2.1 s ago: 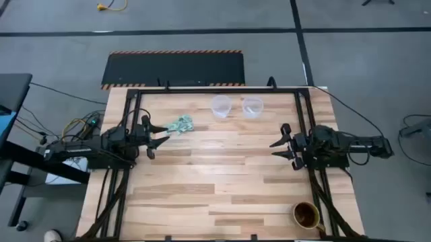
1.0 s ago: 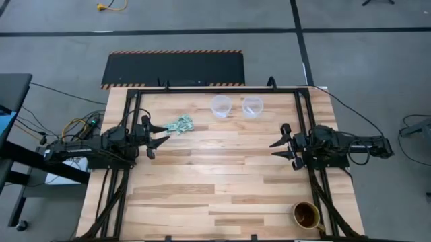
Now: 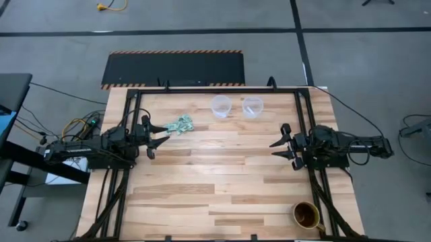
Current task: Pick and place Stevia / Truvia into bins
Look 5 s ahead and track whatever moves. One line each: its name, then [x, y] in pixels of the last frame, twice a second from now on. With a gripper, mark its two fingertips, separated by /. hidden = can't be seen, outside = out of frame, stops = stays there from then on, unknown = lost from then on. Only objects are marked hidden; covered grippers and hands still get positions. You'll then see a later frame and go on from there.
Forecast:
robot's left gripper: [169, 130]/[170, 137] [169, 130]/[170, 137] [169, 130]/[170, 137] [168, 130]/[170, 136] [166, 125]/[167, 132] [167, 126]/[169, 133] [181, 124]/[184, 130] [191, 122]/[193, 128] [185, 124]/[187, 131] [185, 125]/[186, 130] [186, 127]/[186, 127]
robot's right gripper: [271, 153]/[269, 147] [271, 153]/[269, 147] [270, 151]/[269, 144] [271, 149]/[270, 143] [273, 148]/[271, 141] [270, 140]/[270, 134] [272, 131]/[273, 125] [270, 132]/[271, 126] stops

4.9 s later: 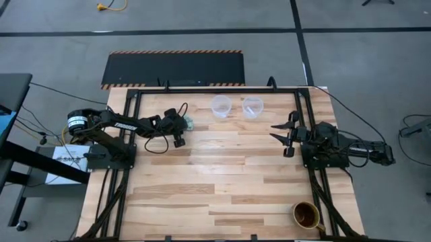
robot's left gripper: [186, 127]/[186, 127] [189, 130]/[190, 130] [191, 130]/[191, 130] [193, 128]/[193, 128] [197, 134]/[197, 135] [190, 126]/[191, 133] [190, 126]/[191, 133] [191, 127]/[192, 134] [195, 128]/[196, 135] [189, 130]/[190, 136] [189, 133]/[190, 135]

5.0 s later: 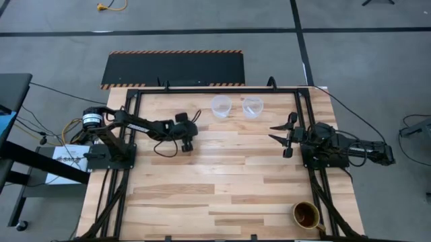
robot's left gripper: [189, 133]/[190, 135] [191, 131]/[191, 131] [200, 123]/[200, 123] [215, 111]/[215, 111] [222, 107]/[222, 107] [218, 96]/[220, 101] [205, 103]/[207, 110] [189, 117]/[190, 124] [187, 123]/[188, 130] [186, 122]/[187, 129] [187, 126]/[187, 127]

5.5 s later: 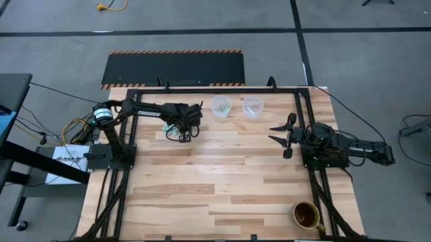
robot's left gripper: [187, 126]/[187, 127] [190, 128]/[190, 128] [216, 108]/[216, 108] [220, 107]/[220, 107] [213, 97]/[214, 103] [190, 110]/[189, 116] [187, 116]/[186, 122] [189, 115]/[188, 121] [189, 117]/[188, 123] [188, 118]/[187, 120] [195, 107]/[195, 107]

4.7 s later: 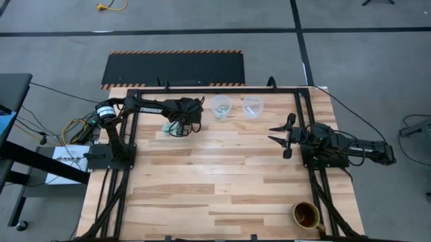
robot's left gripper: [188, 119]/[188, 119] [204, 96]/[204, 96] [222, 100]/[222, 100] [219, 97]/[220, 102] [184, 114]/[184, 120] [183, 116]/[183, 121] [184, 117]/[184, 122] [184, 118]/[184, 123] [184, 119]/[184, 120] [188, 116]/[188, 116] [215, 109]/[215, 109]

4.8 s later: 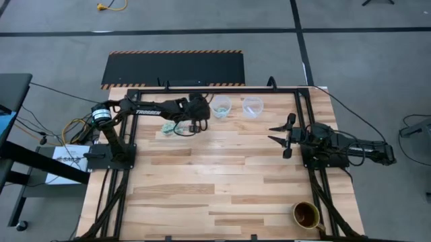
robot's left gripper: [203, 112]/[203, 112] [223, 104]/[223, 104] [220, 99]/[221, 104] [203, 99]/[203, 107] [187, 114]/[188, 121] [179, 114]/[181, 121] [181, 114]/[183, 120] [184, 119]/[184, 119] [190, 122]/[190, 122] [192, 120]/[192, 120] [189, 117]/[190, 123]

